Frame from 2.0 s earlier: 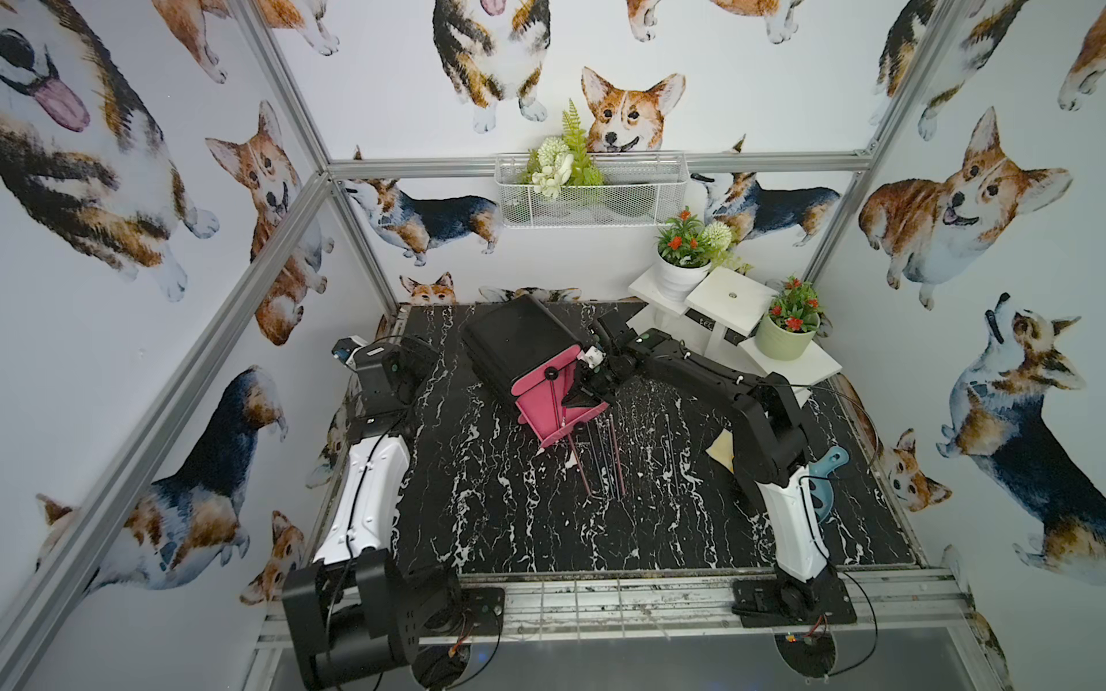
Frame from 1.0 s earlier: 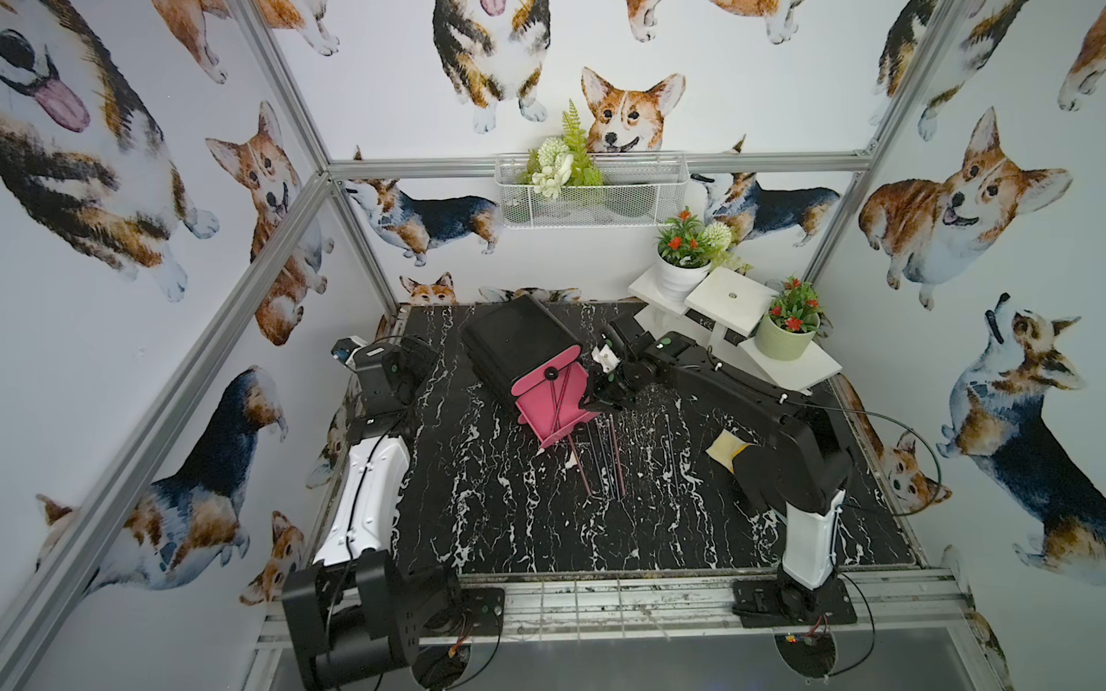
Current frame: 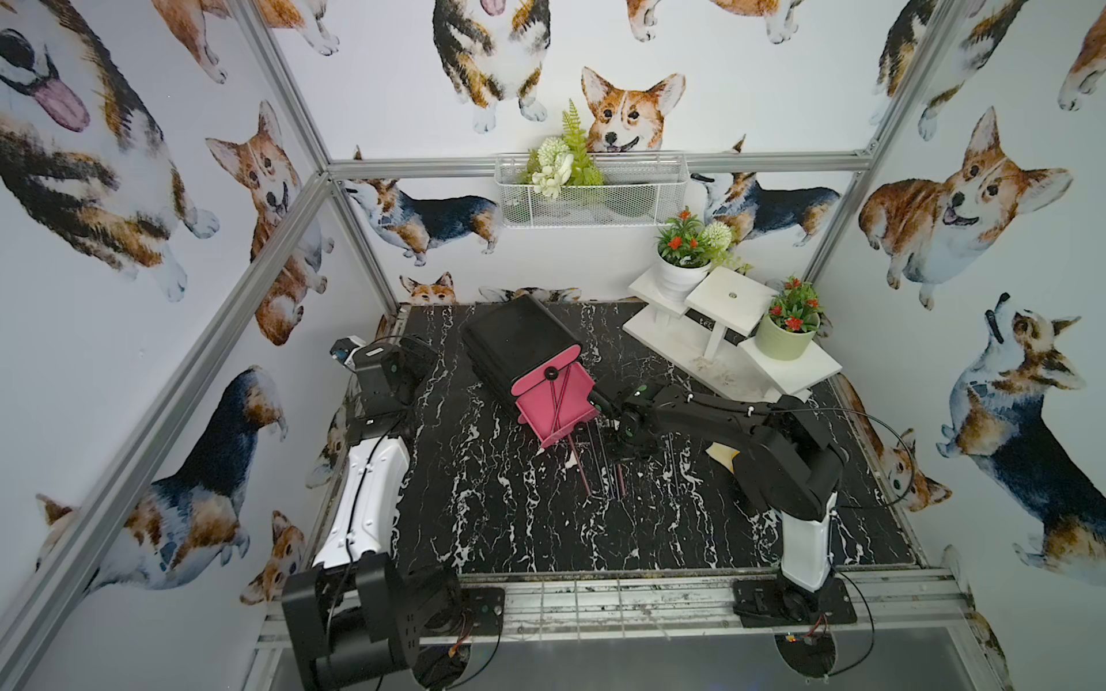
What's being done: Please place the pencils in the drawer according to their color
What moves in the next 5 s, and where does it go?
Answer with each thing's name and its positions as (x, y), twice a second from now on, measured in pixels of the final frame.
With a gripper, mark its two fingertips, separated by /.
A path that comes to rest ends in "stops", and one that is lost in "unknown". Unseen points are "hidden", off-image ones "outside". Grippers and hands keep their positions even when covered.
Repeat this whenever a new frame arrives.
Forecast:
red pencil: (617, 458) (620, 456) (626, 453) (632, 450) (638, 447) (633, 432) (605, 416) (577, 409) (569, 404) (562, 401) (558, 399)
right gripper: (610, 451)/(622, 451) (617, 454)/(624, 454) (622, 454)/(629, 454) (628, 453)/(635, 453) (634, 451)/(641, 451) (629, 434)/(636, 435) (605, 418)/(610, 422) (577, 416)/(581, 420) (569, 413)/(572, 416) (560, 403)/(565, 406) (558, 401)/(563, 404)

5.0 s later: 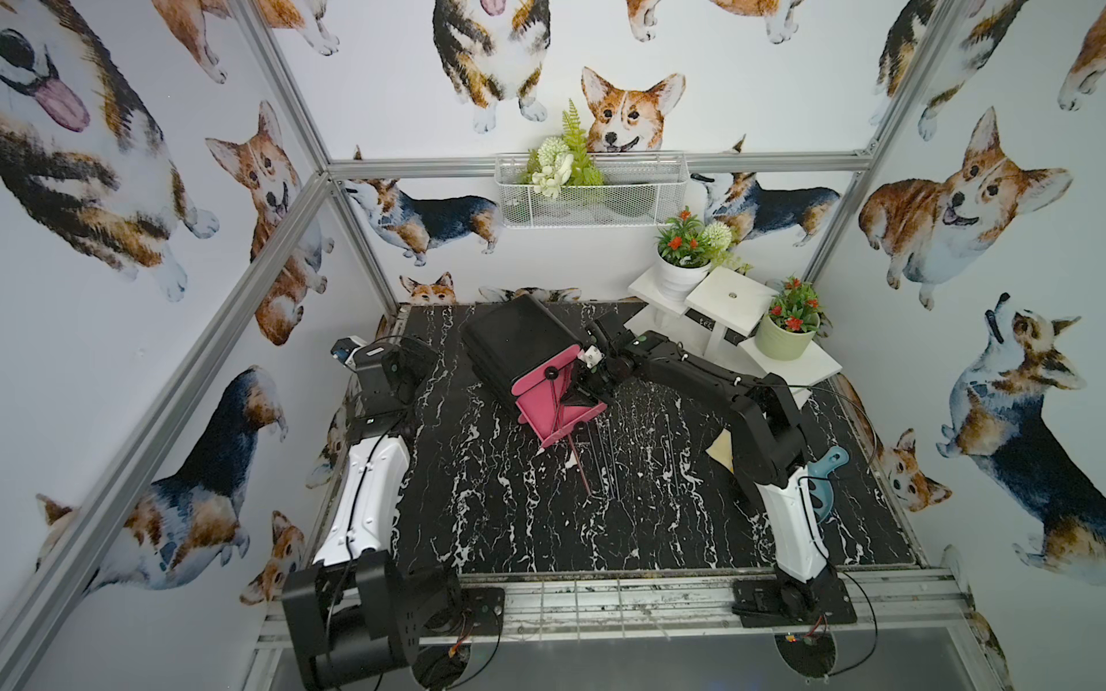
left gripper: (432, 354)/(437, 363) (433, 354)/(438, 362) (437, 353)/(442, 362) (448, 361)/(453, 370) (465, 375)/(474, 386) (482, 390)/(494, 403) stops
right gripper: (558, 401)/(563, 404) (556, 397)/(564, 401) (555, 395)/(566, 400) (560, 401)/(571, 405) (570, 445)/(582, 444) (581, 489)/(593, 484) stops

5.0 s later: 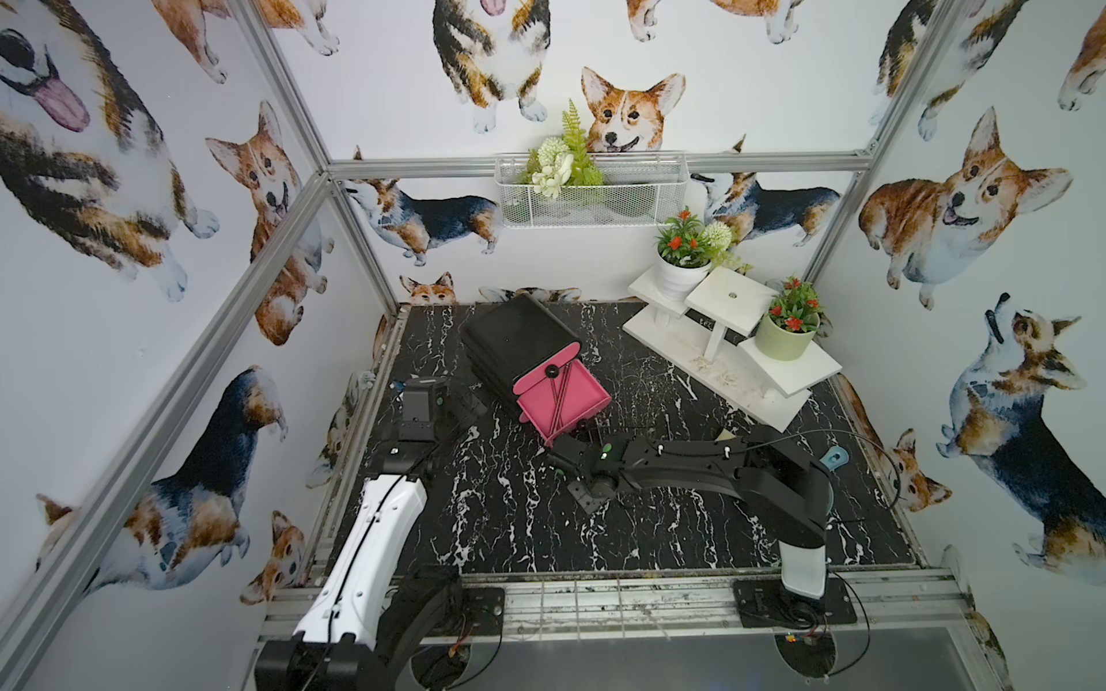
red pencil: hidden hidden hidden hidden hidden hidden hidden hidden (621, 482) (597, 437) (578, 417)
right gripper: (577, 484)/(588, 479) (577, 475)/(588, 470) (577, 479)/(588, 473) (587, 485)/(597, 480) (600, 499)/(608, 496) (597, 495)/(604, 494) (599, 493)/(605, 492) (603, 491)/(608, 491) (627, 493)/(632, 495) (602, 451)/(607, 453) (582, 431)/(587, 435)

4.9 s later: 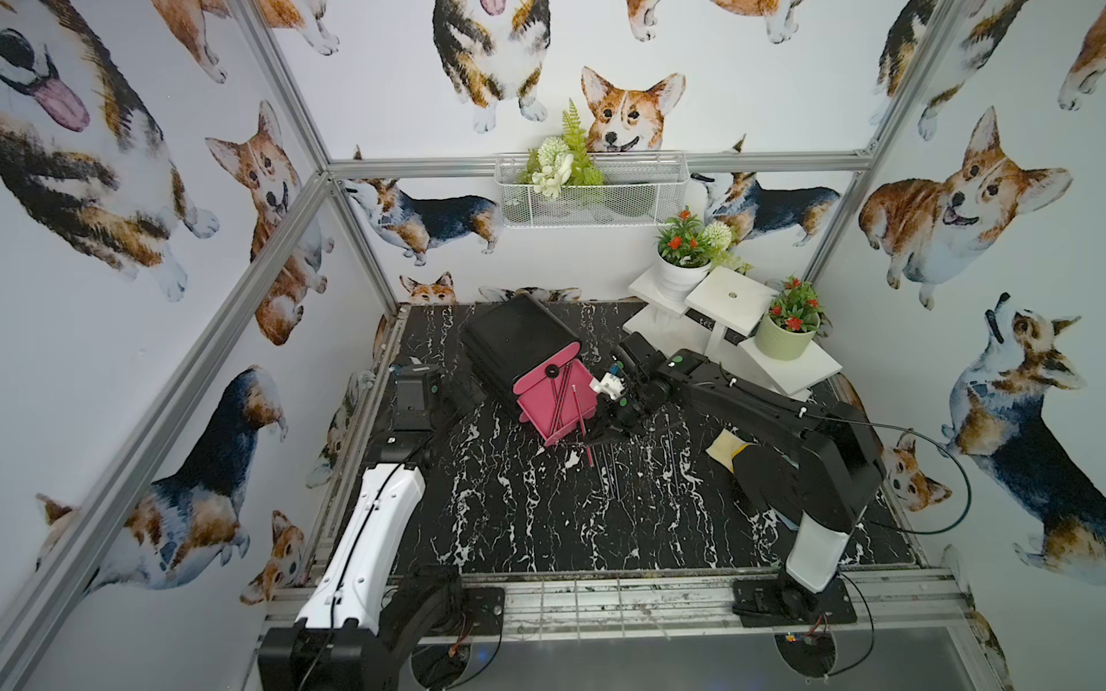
red pencil: (581, 420) (568, 405) (562, 400) (560, 399) (561, 400) (560, 399) (555, 392) (551, 387) hidden hidden hidden
pink drawer with black knob: (558, 396) (558, 396) (558, 396) (558, 396) (558, 396) (557, 394) (551, 387) (540, 376) (530, 366) stops
right gripper: (584, 435)/(589, 439) (573, 416)/(579, 419) (565, 405)/(570, 409) (560, 401)/(570, 406) (584, 414)/(594, 418) (603, 421)/(611, 425) (595, 406)/(603, 411) (584, 390)/(591, 395) (570, 381)/(577, 386) (565, 381)/(571, 388) (561, 384)/(568, 391)

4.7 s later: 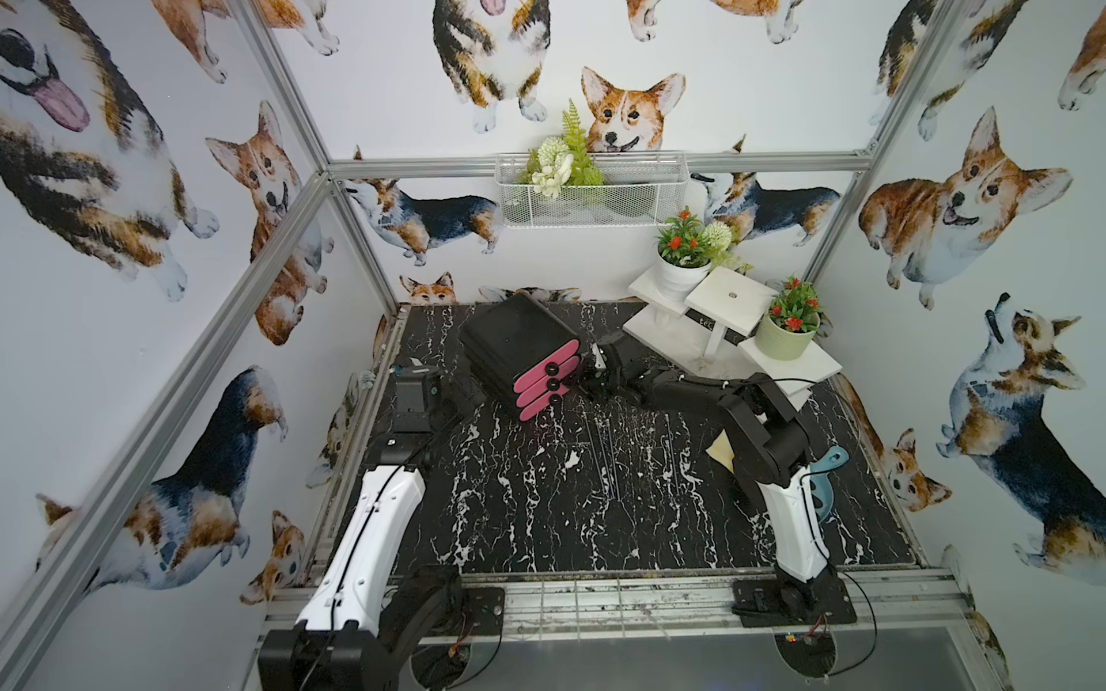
pink drawer with black knob: (527, 373) (527, 373) (527, 373) (527, 373) (536, 383) (544, 394) (550, 401) (555, 408) stops
right gripper: (563, 382)/(570, 389) (559, 385)/(566, 393) (555, 388)/(562, 397) (551, 390)/(558, 401) (560, 403)/(566, 412) (569, 416)/(574, 423) (576, 424)/(581, 431) (585, 431)/(590, 438) (602, 439)/(609, 445) (610, 449)/(619, 453) (607, 462)/(617, 464)

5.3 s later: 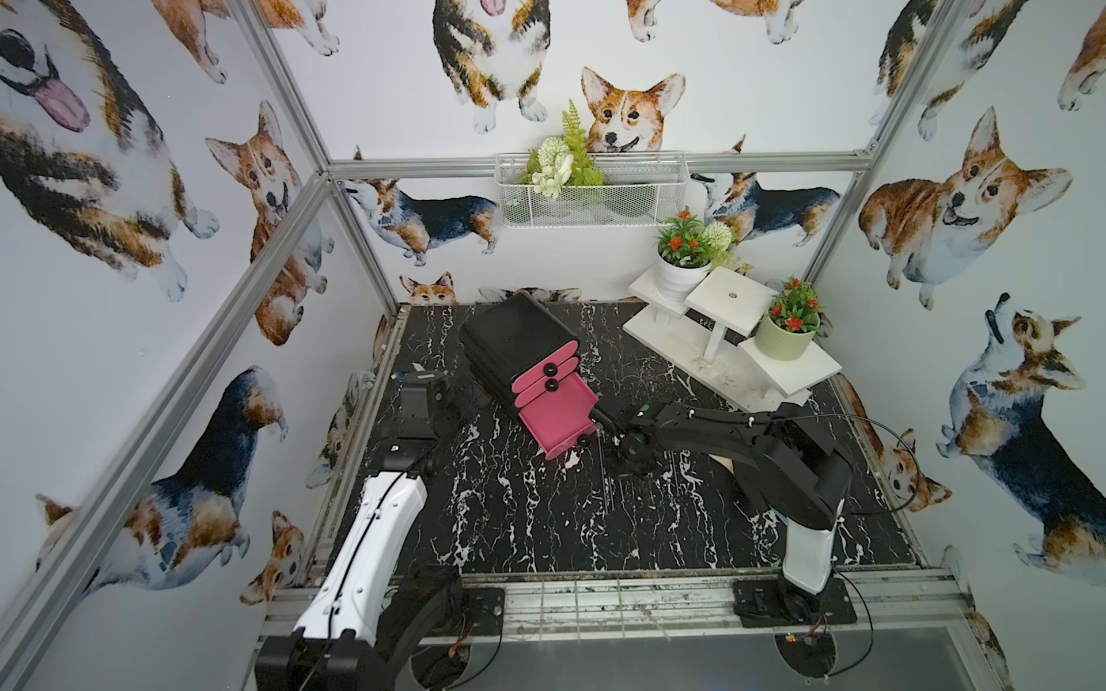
dark blue pencil: (607, 456) (607, 456) (607, 456) (607, 456) (610, 455) (615, 454) (619, 442) (614, 429) (579, 418) (569, 412) (565, 408)
right gripper: (605, 466)/(615, 468) (617, 460)/(627, 462) (622, 455)/(632, 457) (617, 453)/(627, 455) (615, 458)/(624, 459) (615, 466)/(622, 466) (619, 452)/(625, 453) (614, 439)/(619, 442) (578, 434)/(583, 437) (567, 425)/(572, 428) (562, 418)/(567, 422)

